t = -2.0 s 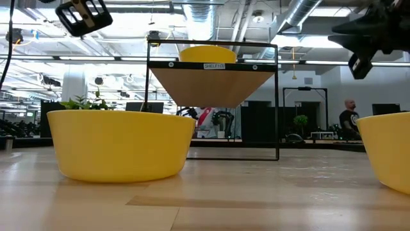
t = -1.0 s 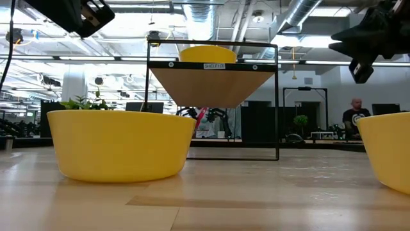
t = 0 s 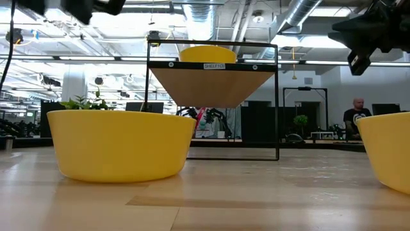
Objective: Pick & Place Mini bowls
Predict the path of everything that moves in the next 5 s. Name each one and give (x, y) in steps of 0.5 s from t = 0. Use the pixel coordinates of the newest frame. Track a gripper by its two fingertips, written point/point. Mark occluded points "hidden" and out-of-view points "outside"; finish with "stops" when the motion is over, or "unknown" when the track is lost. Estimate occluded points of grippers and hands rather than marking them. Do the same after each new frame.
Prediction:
yellow mini bowl: (121, 146) (121, 146) (124, 146) (127, 146) (126, 146) (149, 53) hidden hidden hidden (207, 41) (208, 45)
robot's left gripper: (86, 20)/(45, 10) (69, 62)/(20, 62) (78, 104)/(35, 106) (60, 121)/(41, 122) (57, 134)/(51, 135) (96, 46)/(96, 46) outside outside (207, 33)/(207, 33) (204, 32)/(204, 32) (205, 41)/(205, 41)

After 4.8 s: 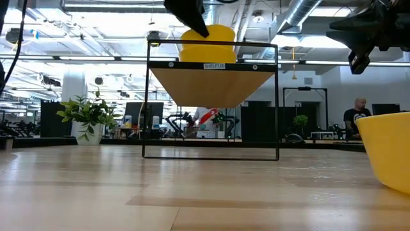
yellow mini bowl: (208, 42) (209, 49) (208, 52) (208, 52) (208, 53) (208, 58) stops
robot's left gripper: (205, 35)/(205, 35) (204, 42)/(204, 42) (205, 41)/(203, 39) (211, 6)/(208, 2) (211, 37)/(210, 36) (213, 26)/(212, 25) outside outside outside (109, 23)/(102, 13) (106, 21)/(99, 10)
robot's right gripper: (330, 28)/(327, 34) (330, 29)/(327, 34) (330, 29)/(327, 35) (330, 29)/(327, 34) (330, 28)/(327, 34) (330, 28)/(327, 34) (330, 28)/(327, 34) outside outside outside outside

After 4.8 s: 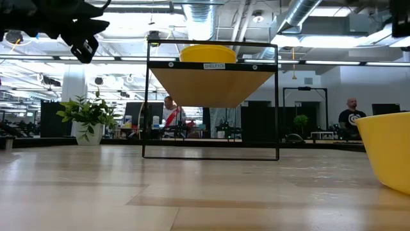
yellow mini bowl: (409, 153) (409, 153) (409, 153) (409, 153) (409, 152) (409, 140) hidden hidden (217, 4) (212, 29) (212, 40)
robot's left gripper: (108, 24)/(102, 14) (101, 16)/(93, 4) stops
robot's right gripper: outside outside outside outside outside outside outside outside (232, 17)/(232, 17) (225, 41)/(225, 41) (226, 47)/(226, 47)

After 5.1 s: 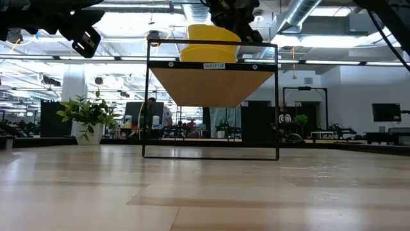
yellow mini bowl: (213, 42) (211, 47) (210, 51) (208, 56) stops
robot's left gripper: (103, 13)/(94, 3) (103, 13)/(94, 2) (103, 12)/(94, 1) (103, 12)/(94, 1) (99, 9)/outside (96, 5)/outside (96, 4)/outside (97, 5)/outside (101, 6)/outside (108, 16)/(100, 6) (102, 14)/(96, 6)
robot's right gripper: (227, 51)/(227, 51) (224, 53)/(224, 53) (223, 51)/(224, 52) (223, 50)/(226, 54) (231, 32)/(233, 36) (251, 2)/(251, 6) (277, 20)/(278, 26) (310, 28)/(308, 34) (325, 47)/(323, 54) (326, 62)/(324, 69) (331, 40)/(328, 47)

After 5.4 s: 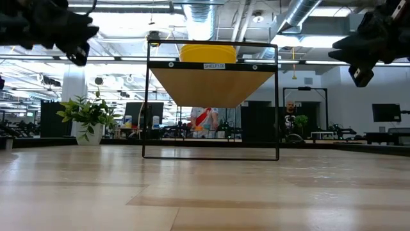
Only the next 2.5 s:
robot's left gripper: (99, 28)/(92, 20) (99, 42)/(93, 35) stops
robot's right gripper: (332, 47)/(329, 54) (324, 50)/(323, 55) (323, 52)/(321, 56) (327, 53)/(323, 57) stops

